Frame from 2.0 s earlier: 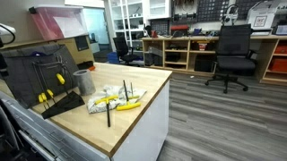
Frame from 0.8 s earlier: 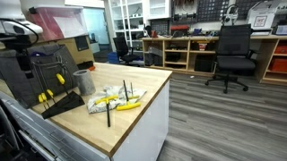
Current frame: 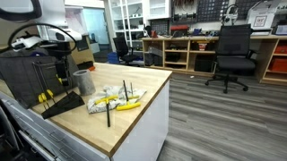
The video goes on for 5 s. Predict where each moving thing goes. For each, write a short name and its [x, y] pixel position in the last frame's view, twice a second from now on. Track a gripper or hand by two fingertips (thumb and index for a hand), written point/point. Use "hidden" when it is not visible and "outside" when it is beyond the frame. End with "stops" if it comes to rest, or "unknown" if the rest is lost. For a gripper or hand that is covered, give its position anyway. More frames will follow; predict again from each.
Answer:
gripper: [67, 85]/[67, 77] [90, 81]/[85, 76] [97, 81]/[90, 78] [100, 88]/[90, 86] [106, 92]/[93, 92] [110, 92]/[95, 94] [113, 94]/[98, 97] [113, 96]/[97, 99] [115, 96]/[101, 100] [116, 102]/[101, 107] [116, 95]/[101, 101]

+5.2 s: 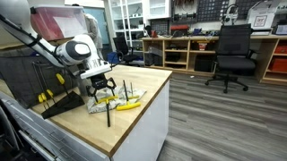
yellow T-handle hex key: [108, 106] [108, 106] [107, 106] [107, 106] [107, 106] [106, 106] [106, 103] [106, 99] [103, 97] [100, 99] [98, 100]
gripper: [114, 96]/[99, 102] [111, 99]/[98, 105] [108, 102]/[102, 105] [112, 100]/[100, 105] [109, 103]/[105, 104] [108, 103]/[105, 104] [108, 102]/[106, 103] [110, 95]/[107, 96] [105, 93]/[102, 94] [99, 98]/[94, 100] [101, 97]/[93, 100]

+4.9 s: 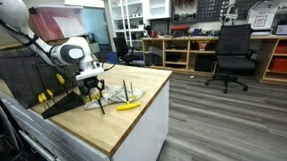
yellow T-handle hex key: [98, 100] [98, 101] [98, 100] [98, 99] [99, 99] [99, 100] [100, 104] [100, 107] [100, 105] [99, 104] [99, 101]
gripper: [101, 97]/[92, 100] [98, 98]/[96, 99] [99, 97]/[97, 98] [99, 90]/[96, 91] [97, 88]/[95, 89] [102, 100]/[100, 101] [103, 104]/[99, 105] [108, 101]/[96, 106] [107, 100]/[95, 104] [102, 99]/[99, 101] [99, 96]/[97, 97]

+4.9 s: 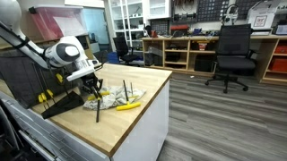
yellow T-handle hex key: [99, 102] [99, 97] [100, 88] [95, 77] [87, 62] [81, 51] [79, 47] [79, 51] [84, 57] [84, 68] [84, 72]
human hand on the right: outside outside outside outside outside [89, 35]/[88, 36] [95, 34]/[93, 36] stops
gripper: [100, 97]/[98, 98] [101, 91]/[99, 92] [102, 82]/[100, 83] [96, 72]/[94, 72] [89, 57]/[86, 57] [82, 45]/[79, 45] [80, 40]/[77, 41] [78, 46]/[76, 46] [84, 52]/[82, 53] [84, 65]/[82, 66] [85, 70]/[82, 70]

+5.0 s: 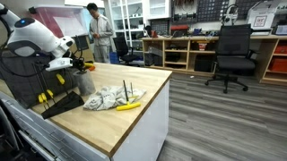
gripper: [85, 70]/[82, 70] [85, 75]/[82, 76] [87, 75]/[83, 76] [88, 77]/[87, 77] [85, 65]/[85, 65] [81, 53]/[81, 53] [86, 65]/[85, 66] [86, 78]/[86, 78] [91, 81]/[91, 81] [92, 79]/[92, 79] [93, 75]/[93, 75]

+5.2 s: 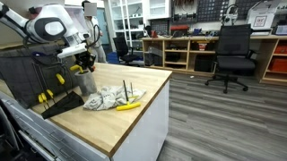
human hand on the left: outside [102, 43]/[103, 45] [108, 51]/[107, 53] [132, 47]/[132, 49] [156, 43]/[157, 45] [167, 44]/[167, 46] [175, 46]/[175, 48] [182, 48]/[181, 51] [193, 48]/[192, 50] [202, 48]/[201, 50] [197, 51]/[196, 53]
human hand on the right: [101, 33]/[102, 35] [104, 34]/[105, 36] [117, 35]/[117, 38] outside outside outside outside outside outside outside [204, 47]/[204, 50]
gripper: [93, 71]/[93, 71] [84, 62]/[84, 62] [77, 59]/[77, 59] [73, 58]/[73, 58] [77, 56]/[70, 56] [82, 58]/[71, 57] [86, 65]/[76, 64] [83, 67]/[79, 66] [82, 67]/[79, 67] [82, 66]/[80, 66] [81, 63]/[78, 63]

